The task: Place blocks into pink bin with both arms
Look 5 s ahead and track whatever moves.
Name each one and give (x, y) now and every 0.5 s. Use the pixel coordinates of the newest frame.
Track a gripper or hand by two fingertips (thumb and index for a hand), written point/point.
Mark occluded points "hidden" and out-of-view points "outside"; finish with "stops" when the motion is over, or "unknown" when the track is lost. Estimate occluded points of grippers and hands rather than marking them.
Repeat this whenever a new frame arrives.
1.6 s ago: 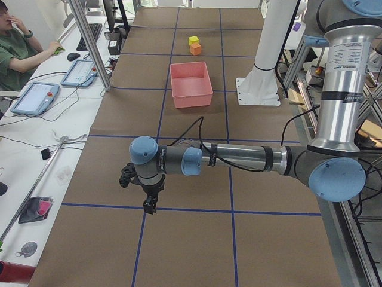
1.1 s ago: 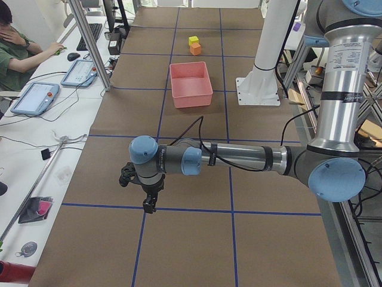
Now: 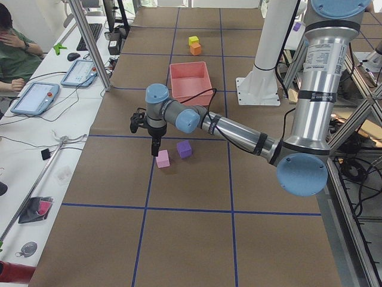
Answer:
purple block: (184, 149) (184, 149) (184, 149) (184, 149) (184, 149) (180, 137) (174, 125) (169, 113) (178, 87) (186, 69) (189, 72)
hand on the left: (8, 32)/(0, 33) (7, 29)/(0, 29) (7, 25)/(0, 25) (7, 24)/(0, 25) (8, 24)/(0, 25) (9, 24)/(1, 25) (11, 23)/(1, 25) stops
hand on the right: (19, 81)/(24, 83) (19, 85)/(23, 88) (18, 90)/(22, 92) stops
robot's left gripper: (155, 157)/(159, 141) (175, 141)/(173, 128) (185, 148)/(181, 135) (188, 152)/(184, 140) (187, 156)/(183, 144) (186, 155)/(183, 146) (181, 149)/(177, 141) (171, 119)/(167, 111) (180, 77)/(174, 71) (190, 72)/(184, 66) (194, 75)/(187, 68)
robot's right gripper: outside outside outside outside outside outside outside outside (187, 4)/(187, 0) (187, 10)/(187, 7) (188, 19)/(188, 14)

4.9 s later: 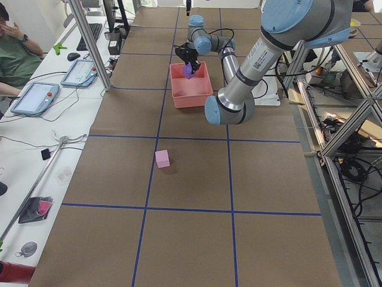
purple block: (189, 71) (190, 75) (191, 79) stops
yellow block: hidden hidden hidden hidden hidden hidden hidden hidden hidden (181, 29) (181, 42)
robot's left gripper: (193, 74)/(187, 69) (195, 75)/(186, 66) (192, 75)/(184, 66) (191, 75)/(183, 66) (191, 75)/(183, 66) (192, 75)/(183, 67) (192, 76)/(184, 67) (191, 75)/(183, 66) (185, 80)/(181, 70) (169, 105)/(169, 94) (163, 127)/(164, 115)
robot's right gripper: (188, 16)/(188, 12) (189, 26)/(189, 21) (191, 35)/(188, 30) (193, 39)/(189, 34) (193, 40)/(189, 35) (193, 42)/(189, 36) (195, 44)/(191, 39) (194, 42)/(191, 39) (187, 31)/(185, 28) (178, 26)/(178, 23) (181, 43)/(181, 40)

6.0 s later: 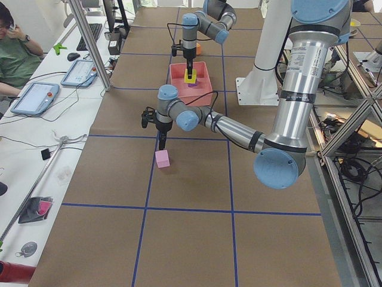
pink block: (162, 158) (162, 158) (162, 158) (162, 158) (162, 158) (162, 158) (162, 156) (164, 133) (175, 106) (191, 79) (199, 74)
yellow block: (190, 76) (190, 86) (190, 96) (190, 96) (190, 96) (190, 96) (190, 96) hidden hidden (190, 96) (190, 96)
robot's left gripper: (161, 149)/(162, 136) (161, 154)/(163, 141) (162, 159)/(163, 146) (162, 162)/(163, 149) (162, 163)/(162, 150) (159, 165)/(159, 152) (159, 161)/(159, 152) (160, 143)/(159, 135) (167, 97)/(165, 90) (189, 77)/(186, 71) (200, 78)/(196, 72)
robot's right gripper: (190, 79)/(189, 74) (192, 84)/(192, 79) (193, 85)/(193, 77) (193, 85)/(193, 77) (192, 84)/(192, 76) (191, 82)/(191, 75) (187, 74)/(187, 67) (184, 60)/(183, 53) (185, 48)/(182, 41) (190, 44)/(186, 37) (195, 44)/(191, 37)

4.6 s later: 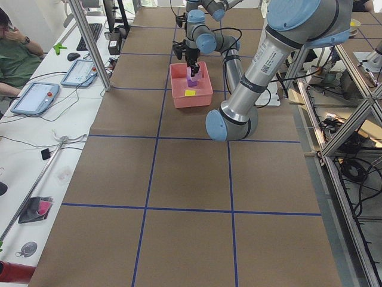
pink block: (194, 74) (201, 74) (198, 79) (194, 84) stops
robot's left gripper: (192, 77)/(189, 71) (200, 77)/(196, 71) (194, 78)/(191, 73) (194, 79)/(189, 70) (193, 79)/(188, 70) (193, 79)/(188, 70) (192, 79)/(188, 70) (192, 79)/(187, 70) (191, 79)/(187, 69) (183, 79)/(180, 69) (166, 104)/(167, 93)
robot's right gripper: (191, 44)/(187, 37) (196, 44)/(191, 37) (196, 44)/(192, 37) (197, 44)/(192, 37) (196, 46)/(191, 40) (196, 48)/(190, 42) (196, 49)/(191, 43) (196, 51)/(191, 45) (195, 50)/(192, 46) (189, 38)/(186, 35) (181, 35)/(180, 33)

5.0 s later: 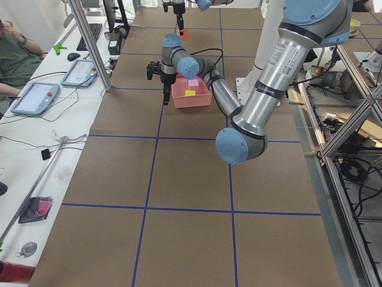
orange block: (183, 35) (184, 51) (183, 68) (180, 89) stops
hand on the left: (10, 23)/(3, 25) (10, 23)/(3, 25) (10, 23)/(4, 25) (10, 22)/(4, 25) (16, 33)/(12, 37) (19, 40)/(17, 45) (18, 40)/(15, 45) (16, 41)/(14, 44) (19, 36)/(17, 37) (23, 29)/(22, 27) (27, 21)/(27, 17)
robot's left gripper: (166, 105)/(167, 94) (159, 129)/(162, 117) (158, 143)/(162, 130) (159, 153)/(162, 140) (157, 158)/(159, 144) (151, 167)/(156, 152) (151, 198)/(161, 181) (159, 209)/(168, 189) (165, 205)/(172, 186) (172, 211)/(178, 191) (174, 213)/(179, 192)
robot's right gripper: (181, 36)/(180, 33) (183, 57)/(183, 53) (181, 67)/(181, 62) (181, 63)/(182, 57) (177, 52)/(178, 46) (172, 29)/(173, 23) (179, 13)/(179, 8) (188, 9)/(186, 4) (188, 8)/(187, 3) (189, 5)/(188, 1) (192, 4)/(191, 0)

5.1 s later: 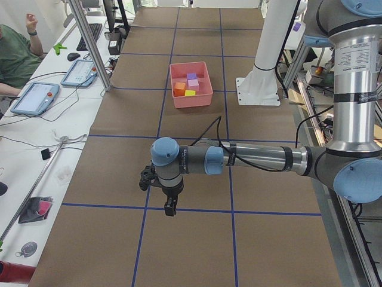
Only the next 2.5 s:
hand on the left: (29, 19)/(28, 14) (23, 27)/(26, 21) (18, 33)/(25, 27) stops

